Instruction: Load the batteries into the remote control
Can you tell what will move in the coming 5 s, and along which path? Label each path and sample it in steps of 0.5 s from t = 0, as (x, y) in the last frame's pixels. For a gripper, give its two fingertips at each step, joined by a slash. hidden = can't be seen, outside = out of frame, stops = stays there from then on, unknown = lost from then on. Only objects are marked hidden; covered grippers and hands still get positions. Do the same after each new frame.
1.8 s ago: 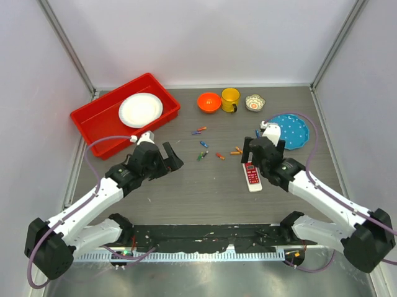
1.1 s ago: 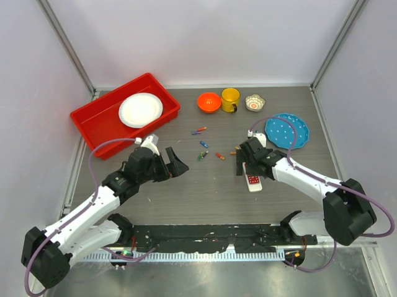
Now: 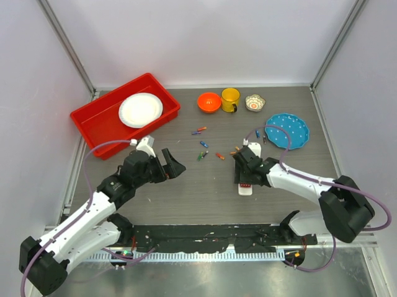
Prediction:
white remote control with red keypad: (245, 180) (227, 182) (209, 183) (205, 184) (205, 184) (205, 184) (205, 184) (205, 184) (205, 184) (203, 185) (199, 173)
robot's left gripper: (167, 172)/(184, 167) (157, 172)/(174, 164) (153, 175)/(169, 166) (152, 176)/(169, 166) (169, 179)/(190, 175) (196, 170)/(217, 170) (194, 175)/(214, 177) (196, 177)/(214, 178) (197, 176)/(214, 178) (199, 177)/(211, 178) (194, 163)/(207, 163)
robot's right gripper: (238, 180)/(251, 180) (212, 182)/(225, 183) (201, 183)/(214, 185) (198, 182)/(216, 184) (227, 167)/(247, 170) (232, 172)/(253, 172) (233, 172)/(253, 173) (233, 173)/(254, 173) (234, 174)/(255, 174) (237, 174)/(258, 174) (237, 166)/(258, 167)

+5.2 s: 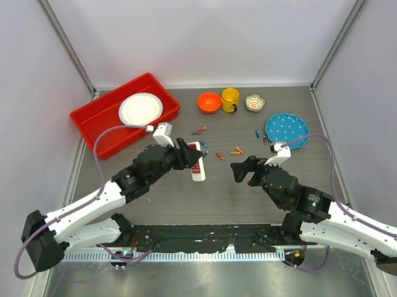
white remote control with red keypad: (196, 161) (192, 158) (188, 160) (189, 160) (191, 160) (192, 159) (192, 159) (199, 163) (208, 160) stops
robot's left gripper: (190, 152)/(200, 151) (188, 146)/(190, 148) (188, 149)/(187, 149) (190, 149)/(188, 150) (193, 149)/(192, 150) (193, 149)/(192, 150) (193, 149)/(192, 150) (195, 145)/(192, 146) (182, 139)/(193, 138) (193, 153)/(207, 151) (205, 156)/(214, 155)
robot's right gripper: (231, 164)/(250, 164) (214, 166)/(230, 162) (212, 156)/(220, 154) (204, 166)/(210, 161) (194, 172)/(200, 167) (189, 172)/(194, 167) (189, 171)/(193, 167) (196, 178)/(200, 172) (212, 172)/(223, 164) stops

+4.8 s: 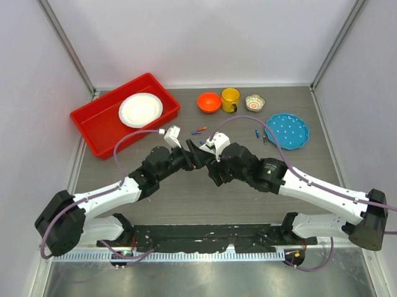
white remote control with red keypad: (210, 161) (210, 161) (209, 161) (201, 159) (196, 158) (194, 157) stops
white battery cover: hidden hidden (216, 174) (209, 169) (205, 166) (204, 166) stops
robot's left gripper: (203, 156)/(214, 154) (210, 155)/(215, 154) (212, 154)/(214, 154) (201, 150)/(204, 150) (195, 150)/(197, 150) (193, 149)/(194, 149) stops
robot's right gripper: (210, 174)/(221, 165) (210, 174)/(221, 164) (209, 174)/(221, 164) (214, 166)/(231, 156) (210, 165)/(224, 166) (206, 164)/(215, 167) (203, 163)/(211, 166) (203, 163)/(208, 166) stops

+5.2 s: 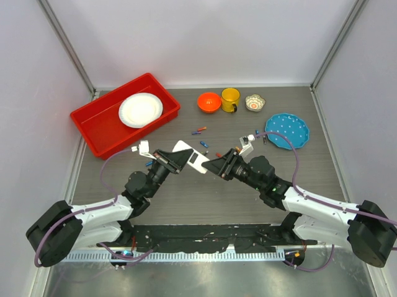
white remote control with red keypad: (191, 157) (191, 158) (191, 158) (191, 158) (190, 158) (187, 157) (184, 159) stops
white battery cover: (202, 166) (203, 167) (204, 167) (206, 168) (209, 167) (223, 163) (239, 163) (240, 168) (240, 171) (241, 173) (240, 174)
robot's left gripper: (190, 149)/(192, 149) (190, 149)/(191, 149) (190, 150)/(191, 149) (189, 149)/(190, 149) (188, 150)/(189, 150) (183, 149)/(185, 149) (182, 150)/(184, 150) (181, 153)/(182, 152) stops
robot's right gripper: (203, 164)/(206, 165) (204, 165)/(207, 166) (204, 165)/(207, 167) (206, 167)/(208, 168) (207, 168)/(207, 168) (221, 158)/(222, 158) (242, 159)/(242, 160) (240, 166)/(241, 167) (241, 168)/(241, 169) (241, 171)/(242, 173) (241, 173)/(245, 178)

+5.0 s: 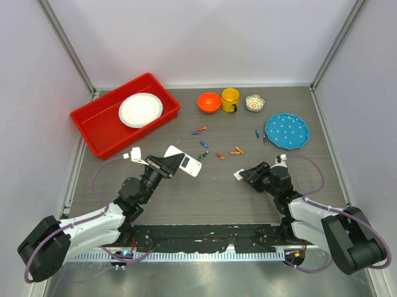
white remote control with red keypad: (182, 161) (185, 161) (193, 163) (198, 164) (186, 170) (187, 177) (188, 179) (187, 181) stops
robot's left gripper: (181, 153)/(182, 153) (181, 154)/(183, 153) (191, 154)/(193, 153) (203, 156)/(203, 156) (187, 161)/(188, 161) (189, 170)/(190, 169) (192, 171)/(192, 171) (191, 173)/(191, 173) stops
robot's right gripper: (241, 173)/(245, 178) (245, 169)/(252, 174) (238, 163)/(246, 166) (228, 166)/(236, 165) (236, 161)/(248, 162) (228, 148)/(238, 147) (230, 149)/(241, 149) (236, 144)/(242, 144) (237, 144)/(245, 144) (235, 147)/(242, 147) (236, 148)/(241, 148)

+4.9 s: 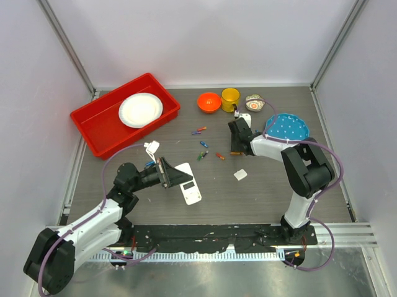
white remote control with red keypad: (188, 184) (188, 184) (188, 183) (186, 182) (181, 182) stops
orange battery: (239, 150) (239, 150) (239, 150) hidden hidden hidden (212, 177) hidden hidden hidden (220, 183)
robot's left gripper: (191, 176)/(192, 176) (191, 176)/(192, 176) (191, 176)/(191, 176) (189, 175)/(189, 175) (183, 173)/(183, 174) (181, 173)/(182, 173) stops
robot's right gripper: (235, 147)/(241, 147) (238, 147)/(240, 147) (237, 142)/(239, 142) (219, 146)/(220, 145) (204, 179)/(205, 177) (208, 158)/(210, 158) (214, 170)/(216, 171) (221, 176)/(222, 177) (222, 177)/(225, 179) (217, 172)/(225, 177) (214, 172)/(224, 170)

